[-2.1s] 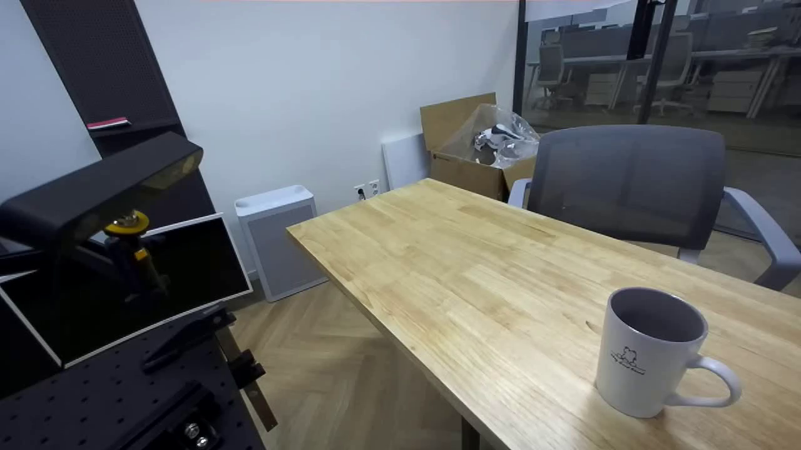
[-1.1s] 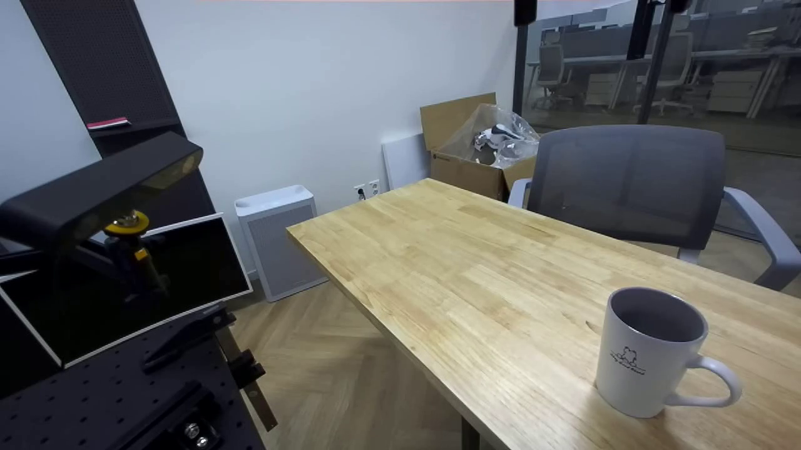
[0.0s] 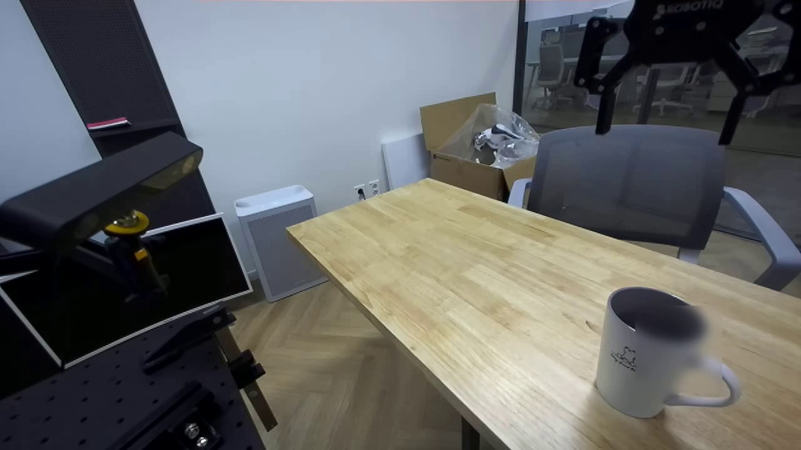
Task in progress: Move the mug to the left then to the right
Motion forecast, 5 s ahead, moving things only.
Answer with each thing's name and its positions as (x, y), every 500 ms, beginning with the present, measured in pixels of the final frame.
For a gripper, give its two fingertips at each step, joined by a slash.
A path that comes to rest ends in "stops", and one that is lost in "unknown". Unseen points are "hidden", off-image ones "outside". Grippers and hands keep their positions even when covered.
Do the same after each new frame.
gripper: (722, 140)/(609, 132) (743, 214)/(630, 197) (757, 234)/(641, 215) (698, 233)/(599, 214) (704, 236)/(603, 217) (685, 254)/(590, 232) (674, 290)/(581, 264) (681, 312)/(586, 285) (677, 316)/(586, 289) (651, 319)/(568, 293) (632, 333)/(562, 309)

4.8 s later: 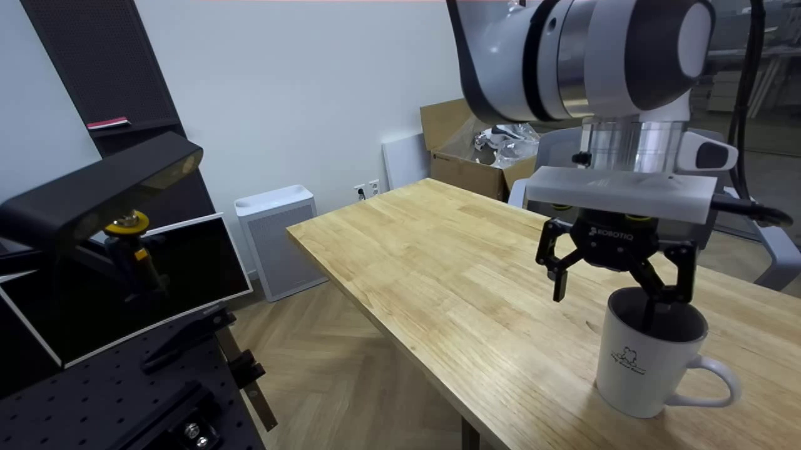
white mug with dark interior: (657, 354) (655, 353) (647, 349) (659, 341) (684, 316) (666, 294) (619, 278) (571, 262) (554, 260) (552, 266) (551, 267)
gripper: (641, 327)/(561, 301) (616, 336)/(571, 319) (599, 332)/(590, 328) (605, 328)/(596, 325) (640, 300)/(631, 297) (628, 270)/(620, 268) (584, 247)/(577, 246) (537, 245)/(531, 243) (521, 253)/(516, 252) (523, 259)/(517, 257) (541, 263)/(515, 258)

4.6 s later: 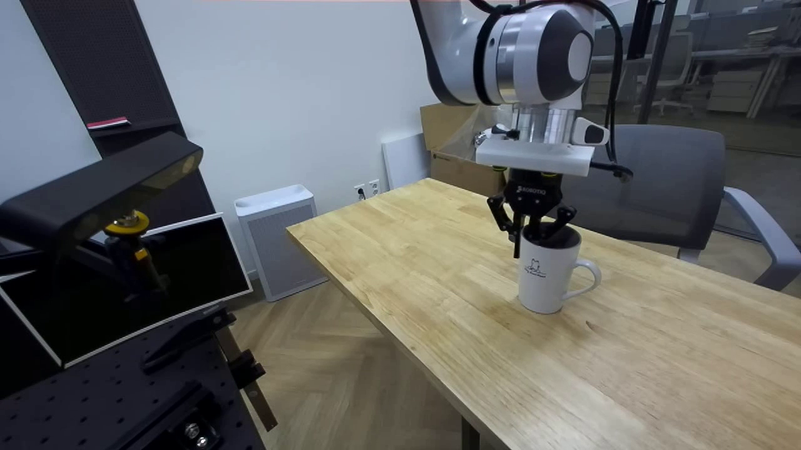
gripper: (523, 259)/(517, 257) (546, 263)/(515, 257) (560, 254)/(504, 249) (561, 246)/(505, 244) (574, 222)/(517, 223) (590, 188)/(531, 192) (594, 178)/(534, 183) (568, 174)/(508, 176) (547, 193)/(487, 190) (550, 211)/(490, 204) (544, 229)/(486, 221)

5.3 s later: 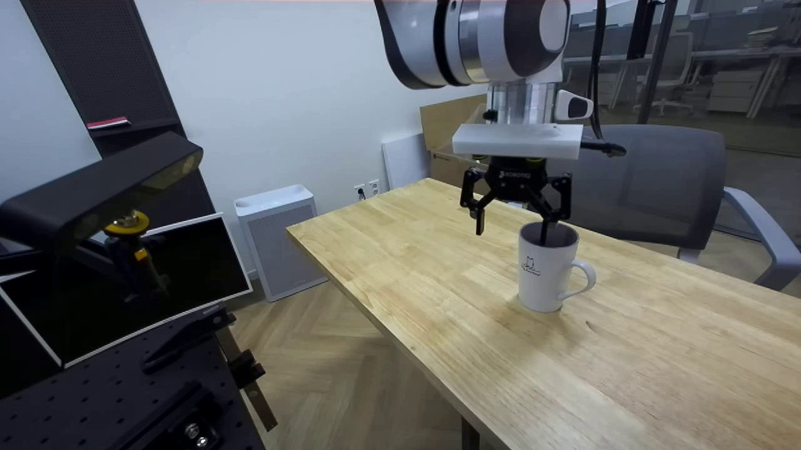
white mug with dark interior: (551, 266) (551, 266) (552, 268) (551, 273) (552, 275) (562, 274) (583, 277) (628, 291) (683, 316) (738, 343) (756, 366)
gripper: (539, 243)/(481, 233) (539, 247)/(482, 238) (537, 253)/(491, 246) (527, 258)/(510, 255) (527, 256)/(521, 255) (538, 256)/(531, 255) (554, 254)/(547, 253) (597, 269)/(590, 267) (646, 288)/(636, 286) (697, 313)/(686, 310) (718, 335)/(706, 331)

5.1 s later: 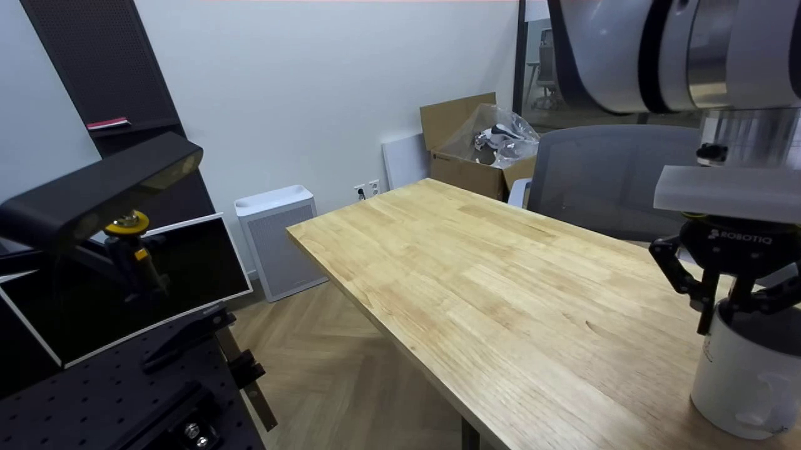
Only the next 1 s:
gripper: (718, 337)/(706, 333) (747, 338)/(692, 322) (764, 315)/(657, 291)

